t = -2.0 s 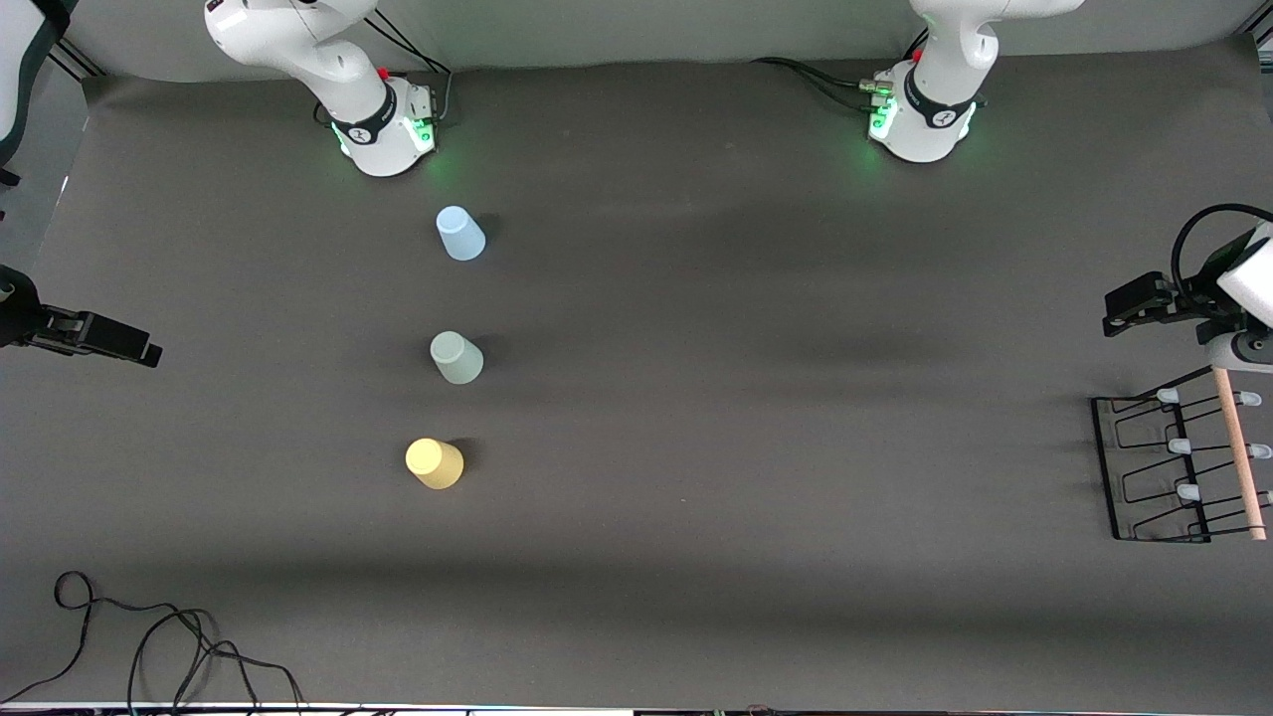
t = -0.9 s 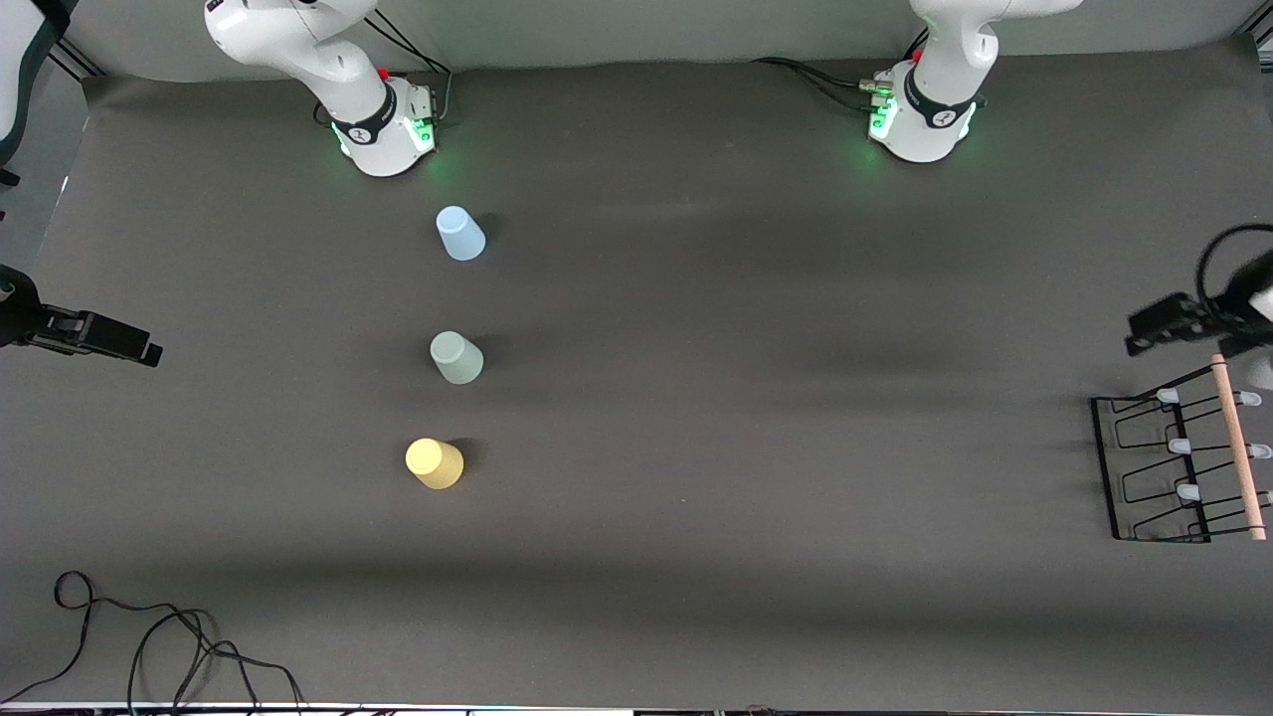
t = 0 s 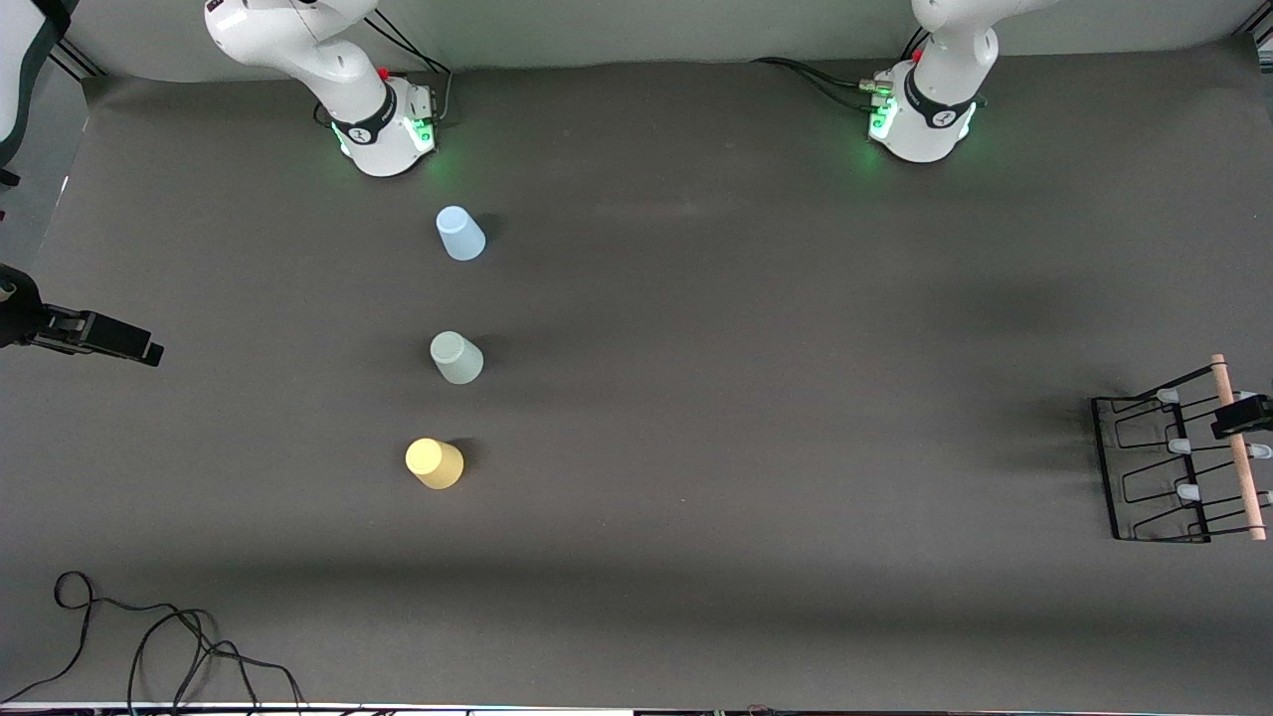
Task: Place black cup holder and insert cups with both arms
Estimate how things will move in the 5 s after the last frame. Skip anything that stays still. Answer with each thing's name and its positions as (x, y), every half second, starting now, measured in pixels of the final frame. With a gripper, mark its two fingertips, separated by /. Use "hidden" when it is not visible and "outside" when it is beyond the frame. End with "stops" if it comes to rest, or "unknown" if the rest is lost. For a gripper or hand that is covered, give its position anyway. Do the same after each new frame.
black wire cup holder with wooden handle: (1181, 457) (1181, 457) (1161, 457) (1142, 456) (1120, 455) (997, 429) (875, 404) (774, 381) (722, 366) (671, 351) (659, 345)
robot's left gripper: (1222, 432)/outside (1220, 438)/outside (1217, 439)/(1253, 442) (1213, 447)/(1225, 449) (1157, 440)/(1170, 442) (1023, 412)/(1036, 413) (877, 382)/(889, 382) (759, 352)/(770, 352) (684, 335)/(694, 335) (658, 323)/(668, 323) (653, 319)/(663, 318)

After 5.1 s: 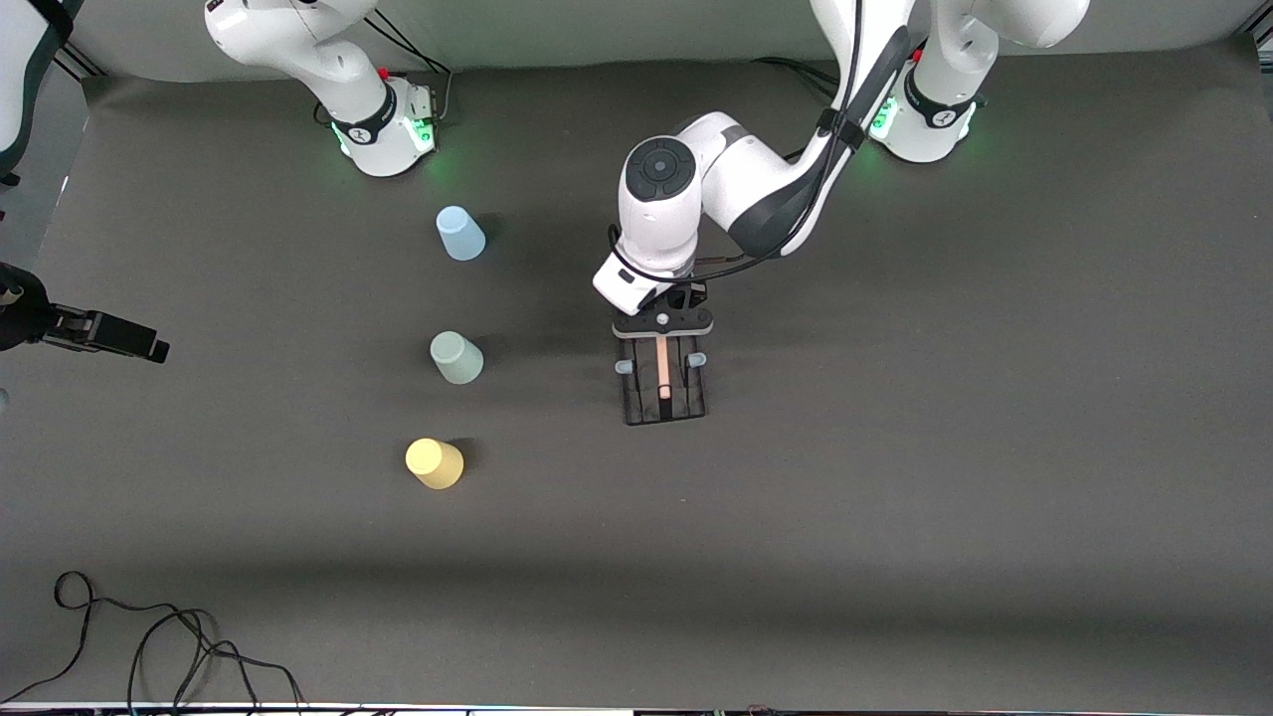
pale green cup: (455, 358) (455, 358) (455, 358) (455, 358) (455, 358) (455, 358) (456, 358) (458, 358) (462, 358) (476, 356) (504, 351)
robot's left gripper: (653, 319)/(663, 319) (647, 324)/(677, 322) (644, 332)/(707, 328) (760, 360)/(832, 357) (959, 350)/(1039, 357) (1067, 326)/(1151, 337) (1123, 310)/(1211, 325) stops
robot's right gripper: (88, 343)/(163, 354) (91, 343)/(166, 354) (120, 347)/(196, 356) (197, 375)/(269, 390) (311, 381)/(376, 395) (357, 369)/(412, 383) (393, 359)/(445, 371) (414, 354)/(462, 367) (434, 352)/(481, 364) (444, 357)/(478, 366) (478, 344)/(512, 358)

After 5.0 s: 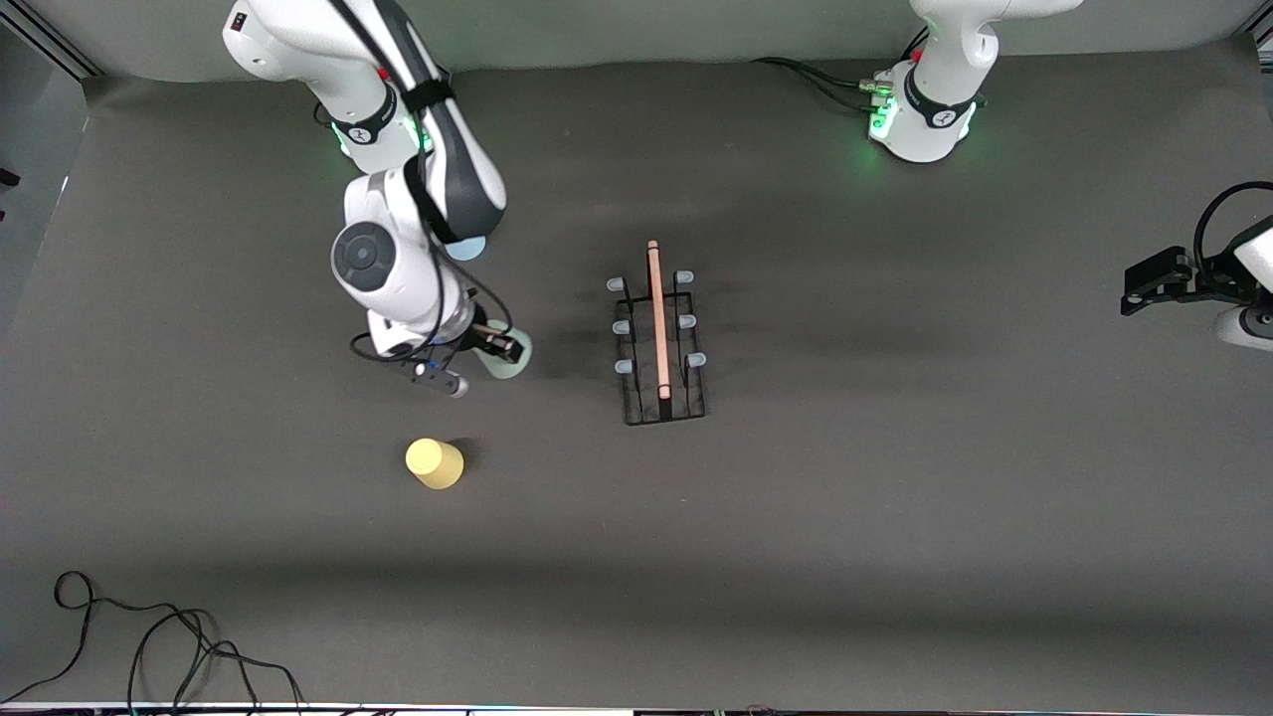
pale green cup: (503, 352) (570, 314) (607, 284) (615, 282) (620, 300) stops
robot's right gripper: (477, 344)/(511, 358) (546, 304)/(580, 322) (584, 269)/(619, 287) (592, 267)/(627, 284) (587, 269)/(631, 291) (568, 283)/(616, 309) (451, 349)/(506, 372) (355, 419)/(409, 436) (389, 459)/(439, 475) (402, 458)/(449, 473) (412, 461)/(445, 471)

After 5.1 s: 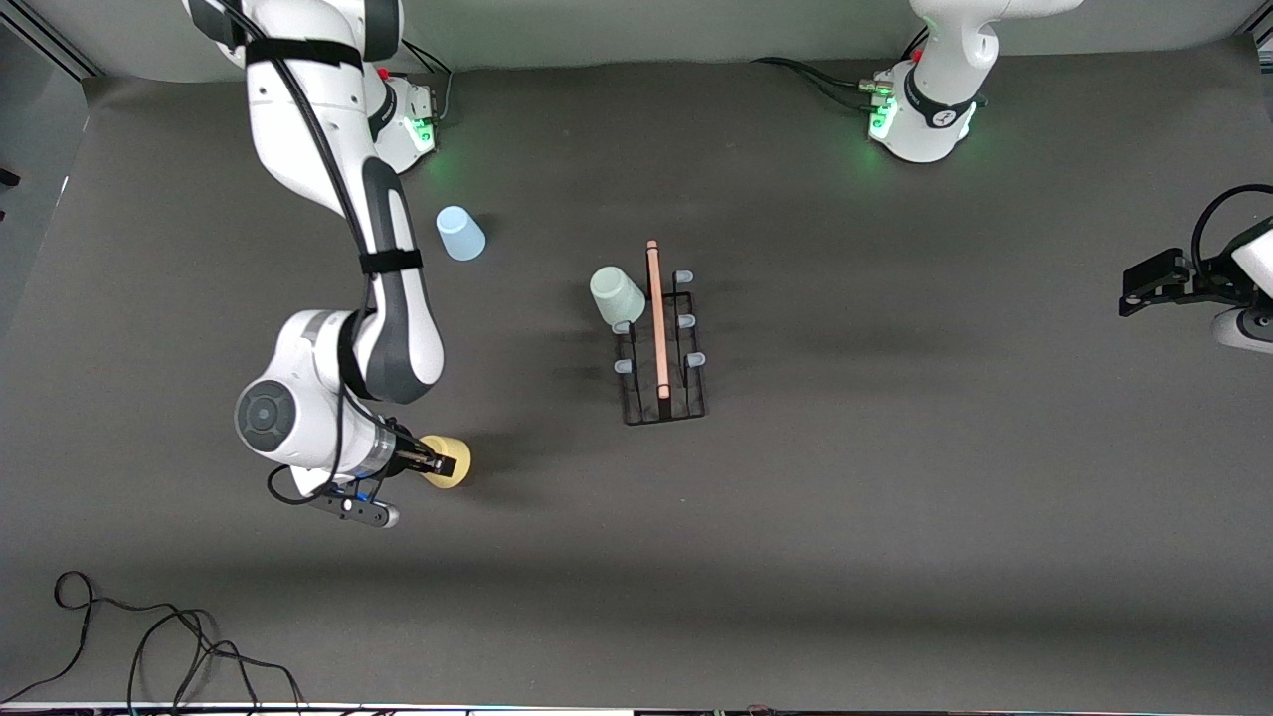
yellow cup: (442, 461) (511, 421) (602, 367) (614, 360) (617, 370) (632, 372) stops
robot's left gripper: (1126, 309)/(1214, 325) (1126, 309)/(1215, 325) (1126, 309)/(1215, 325) (1126, 309)/(1214, 325) (1126, 309)/(1215, 325) (1127, 309)/(1216, 325) (1127, 309)/(1216, 325) (1127, 311)/(1217, 328) (1105, 320)/(1195, 333) stops
robot's right gripper: (414, 457)/(447, 467) (485, 413)/(519, 430) (578, 353)/(612, 374) (588, 344)/(622, 365) (591, 357)/(624, 378) (585, 354)/(629, 382) (568, 352)/(613, 381) (438, 337)/(491, 367) (224, 326)/(285, 348) (120, 320)/(190, 332) (83, 319)/(151, 334)

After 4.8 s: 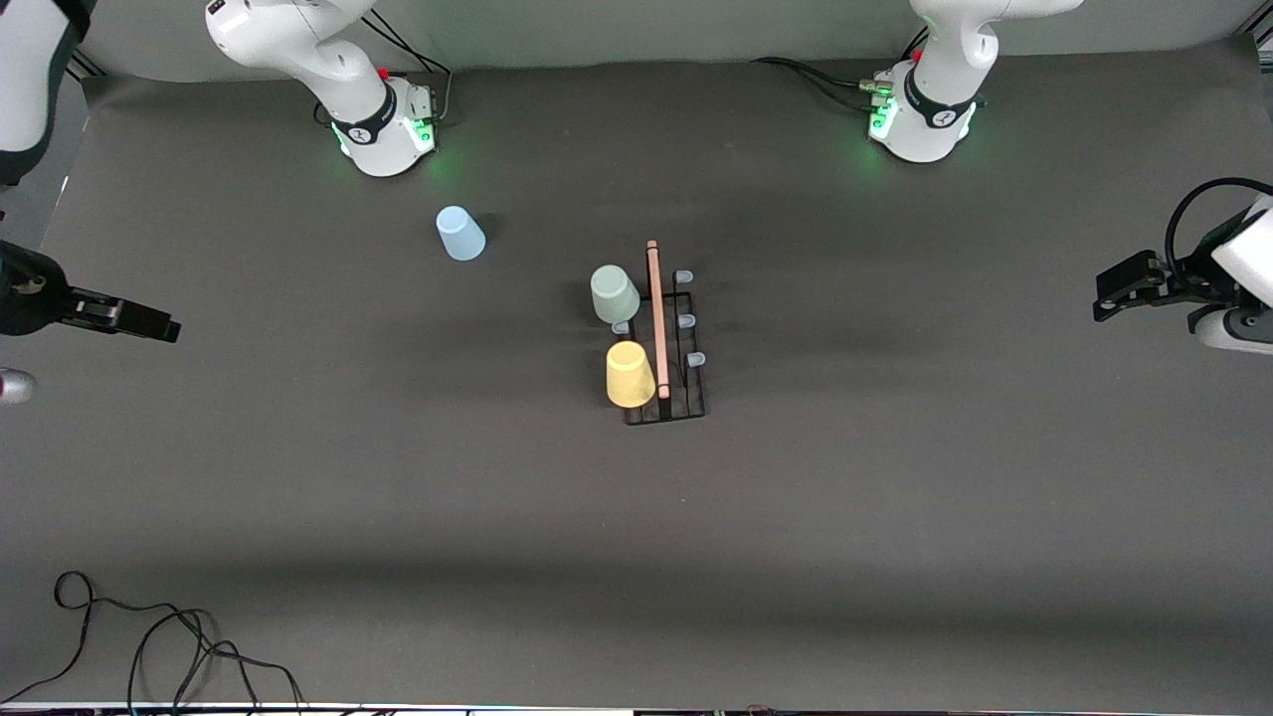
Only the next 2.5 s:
robot's right gripper: (104, 320)/(173, 333) (57, 317)/(119, 332) (49, 317)/(111, 327) (60, 311)/(129, 312) stops

